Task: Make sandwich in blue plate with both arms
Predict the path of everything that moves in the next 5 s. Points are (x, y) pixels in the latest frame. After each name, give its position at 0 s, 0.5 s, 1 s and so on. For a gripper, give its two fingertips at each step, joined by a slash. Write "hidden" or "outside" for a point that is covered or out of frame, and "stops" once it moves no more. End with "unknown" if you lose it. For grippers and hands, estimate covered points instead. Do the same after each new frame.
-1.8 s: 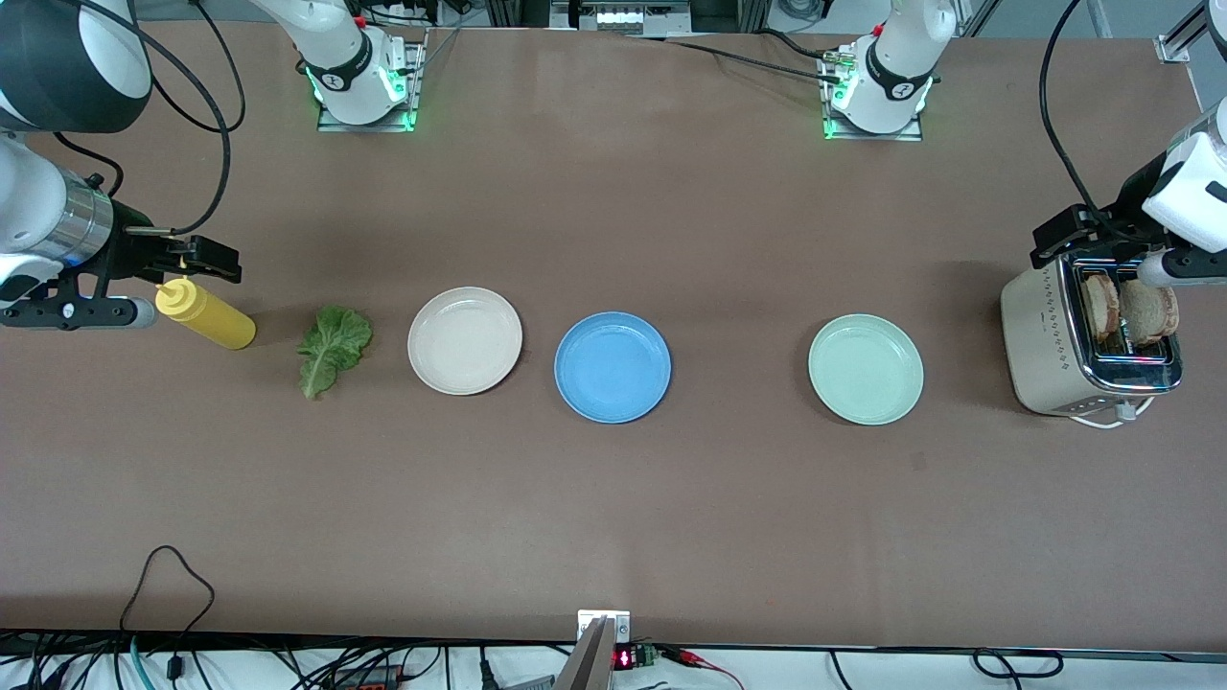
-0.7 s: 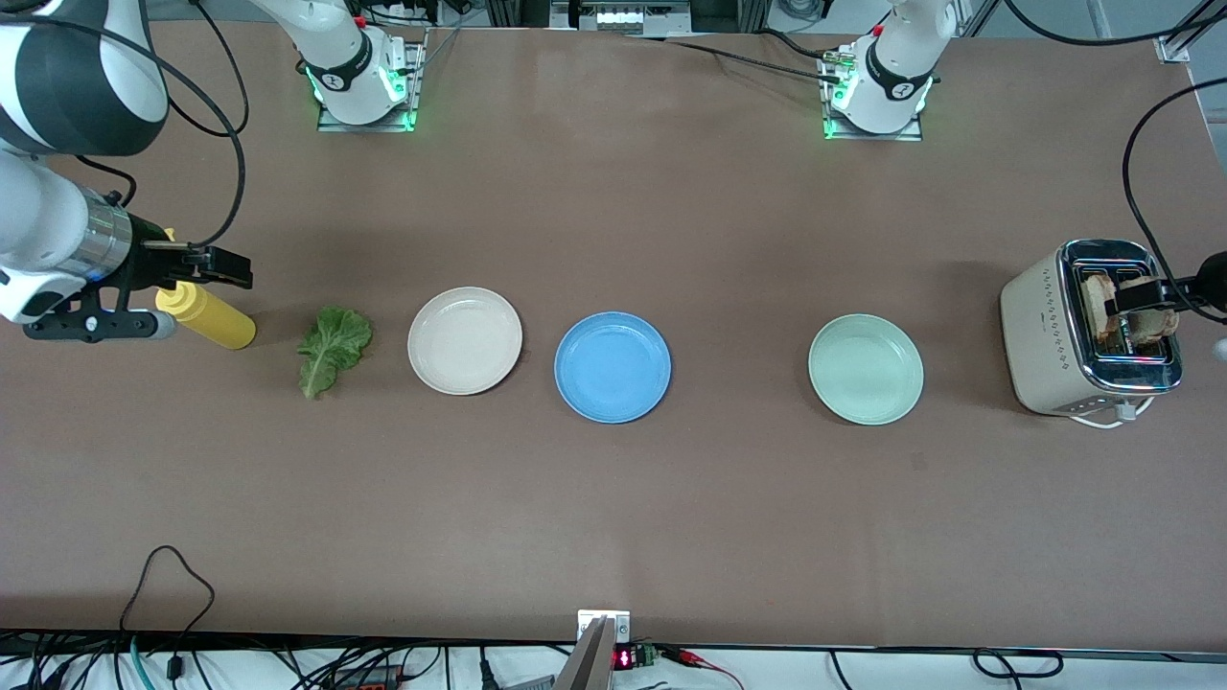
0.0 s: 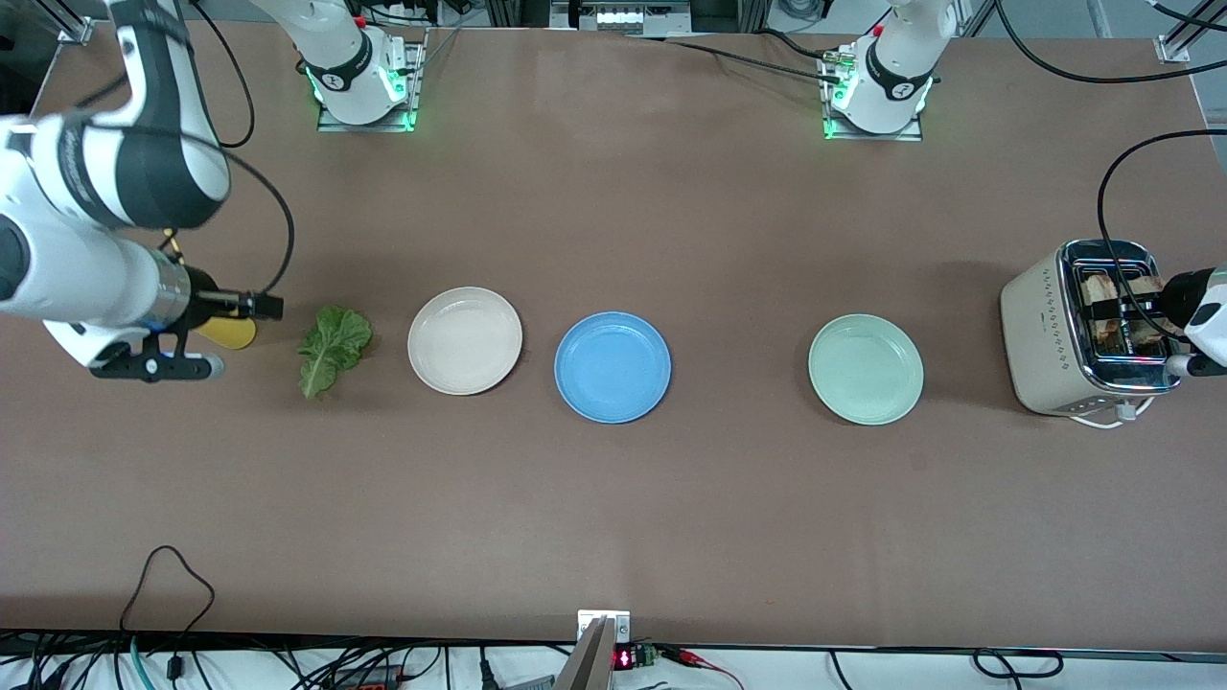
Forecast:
bread slice: (1099, 309) (1106, 292) (1113, 276) (999, 284) (795, 311) (658, 333) (611, 342) (600, 346) (605, 357) (611, 364) (613, 368)
green lettuce leaf: (334, 349) (334, 349) (334, 349) (334, 348) (333, 346) (333, 344) (335, 343) (341, 338) (397, 333) (499, 330) (588, 339)
robot's left gripper: (1083, 299)/(1120, 294) (1095, 289)/(1100, 288) (1170, 239)/(1176, 239) (1026, 262)/(1031, 263) (793, 301)/(798, 301) (662, 328)/(667, 328) (616, 335)/(621, 334) (605, 335)/(608, 335) (605, 362)/(630, 357) (632, 386)/(675, 382) (788, 383)/(844, 384)
robot's right gripper: (207, 309)/(273, 311) (250, 348)/(306, 361) (282, 357)/(332, 369) (275, 356)/(323, 370) (279, 359)/(326, 373) (302, 365)/(318, 369) (308, 368)/(310, 369) (299, 364)/(301, 364) (353, 355)/(355, 356) (462, 340)/(463, 342) (559, 342)/(560, 344)

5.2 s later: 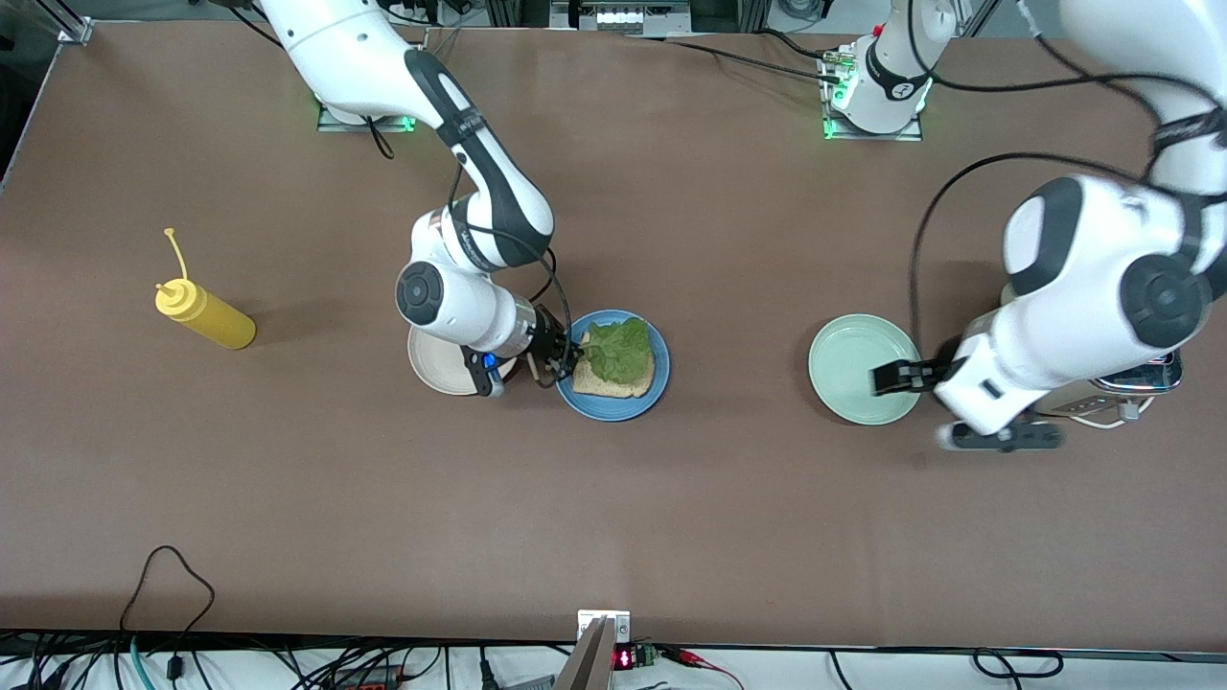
robot's left gripper: (872, 385)/(933, 383) (1008, 338)/(1084, 334) (1032, 288)/(1109, 282) (1026, 259)/(1103, 254) (1033, 255)/(1110, 249) (1032, 255)/(1110, 249) (1034, 253)/(1111, 247) (1029, 248)/(1105, 242) (1026, 245)/(1102, 239) (1023, 240)/(1099, 233) (1020, 239)/(1094, 233)
robot's right gripper: (575, 351)/(576, 354) (555, 349)/(572, 382) (430, 332)/(472, 364) (305, 297)/(363, 308) (195, 262)/(249, 257) (172, 248)/(227, 237) (106, 282)/(155, 245) (126, 308)/(161, 263) (138, 318)/(171, 273) (159, 335)/(193, 292) (184, 344)/(215, 302)

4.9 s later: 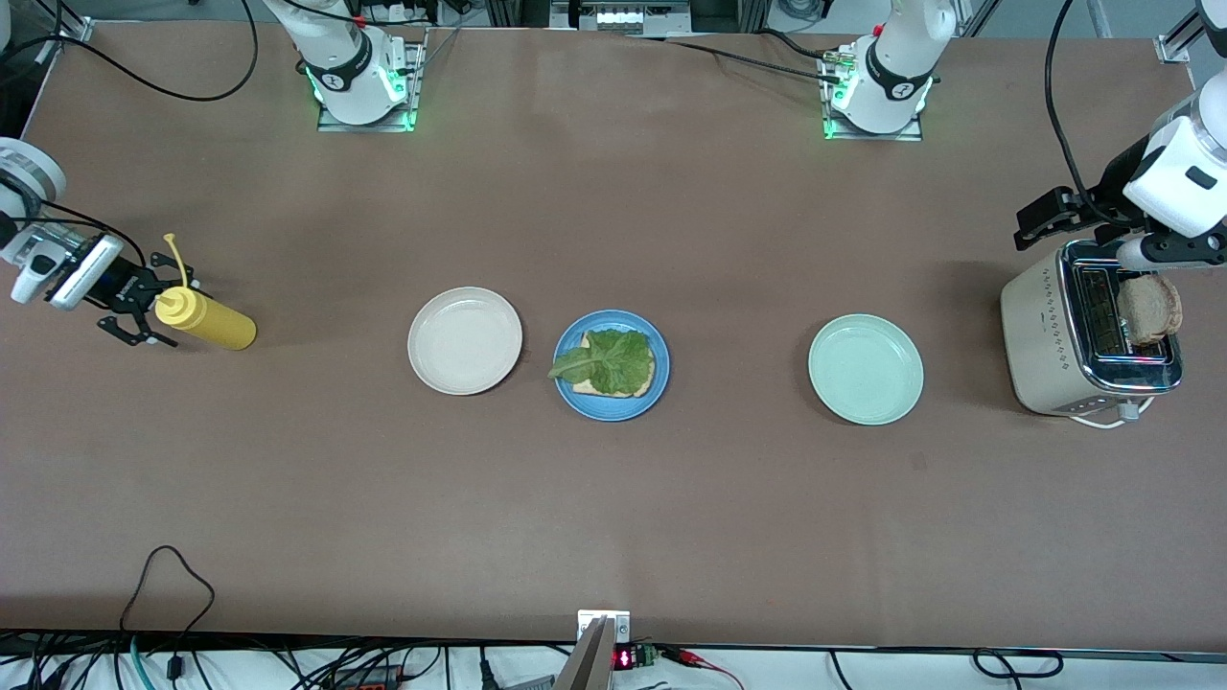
yellow mustard squeeze bottle: (207, 318) (211, 318) (215, 332) (225, 352) (259, 354) (350, 341) (451, 315) (468, 317) (460, 327) (437, 335) (354, 301)
robot's right gripper: (179, 343)/(211, 301) (204, 350)/(233, 307) (227, 357)/(246, 328) (235, 383)/(254, 353) (270, 378)/(288, 345) (350, 363)/(368, 329) (424, 337)/(439, 305) (480, 326)/(488, 299) (495, 331)/(501, 305) (420, 356)/(433, 329) (330, 326)/(342, 293)

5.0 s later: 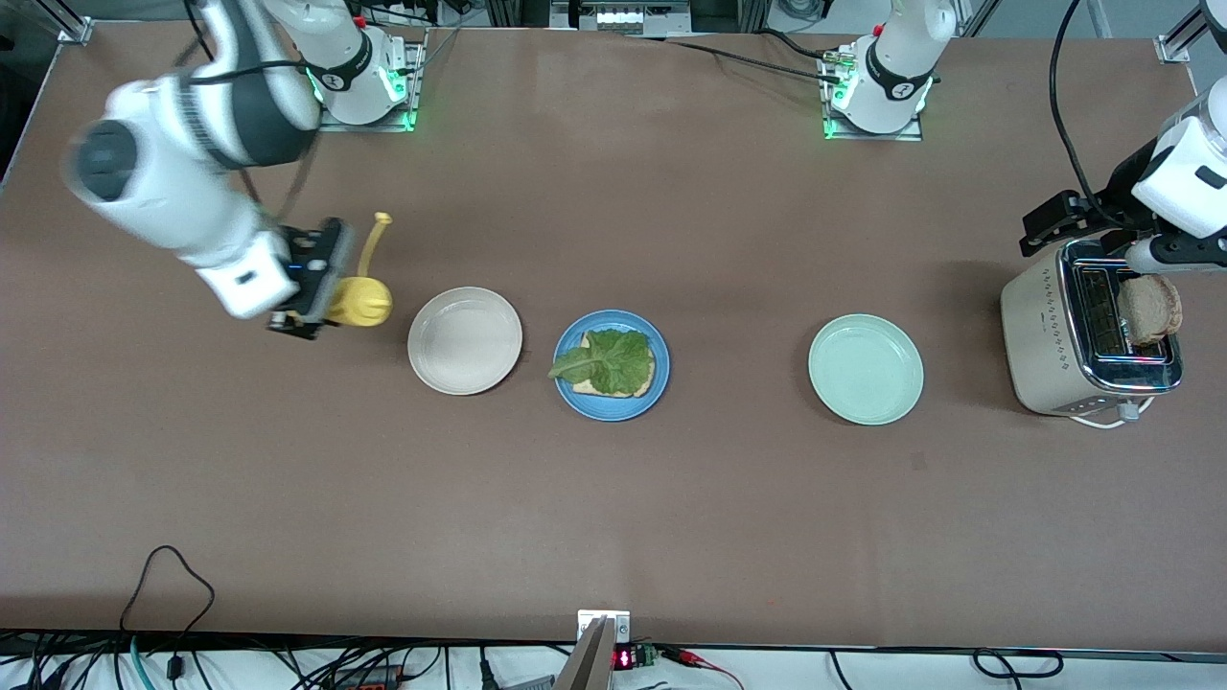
bread slice: (1147, 310) (1147, 310) (1147, 310) (1147, 310) (1147, 310) (1146, 310) (1147, 306) (1181, 261) (978, 268) (767, 313) (666, 336)
yellow mustard squeeze bottle: (355, 301) (234, 293) (224, 310) stops
robot's left gripper: (1026, 246)/(1100, 242) (1018, 261)/(1092, 257) (1028, 274)/(1099, 267) (1127, 312)/(1189, 304) (1155, 309)/(1213, 314) (1131, 286)/(1170, 291) (1148, 284)/(1155, 286) (1225, 222)/outside (998, 252)/(1001, 255) (786, 299)/(790, 301) (667, 333)/(670, 334)
robot's right gripper: (330, 326)/(343, 293) (242, 327)/(248, 294) (242, 335)/(248, 306) (252, 339)/(259, 314) (237, 347)/(252, 302) (192, 356)/(212, 310) (106, 353)/(133, 303) (81, 339)/(111, 279) (148, 308)/(204, 258) (167, 271)/(239, 250) (137, 271)/(212, 256)

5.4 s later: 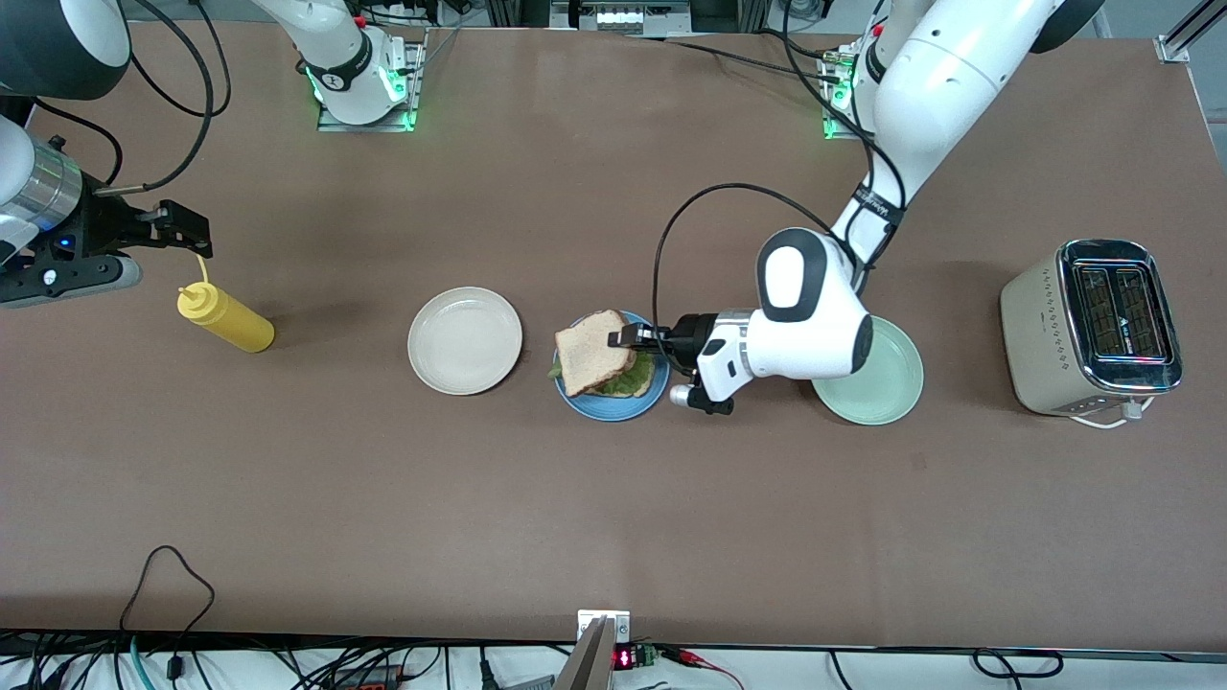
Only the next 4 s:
bread slice: (594, 353) (605, 364) (616, 374) stops
robot's left gripper: (607, 341)/(611, 342) (620, 356)/(624, 356) (617, 361)/(640, 364) (622, 368)/(653, 374) (604, 338)/(637, 345) (607, 320)/(642, 329) (655, 305)/(695, 320) (780, 338)/(832, 356) (948, 357)/(1020, 362)

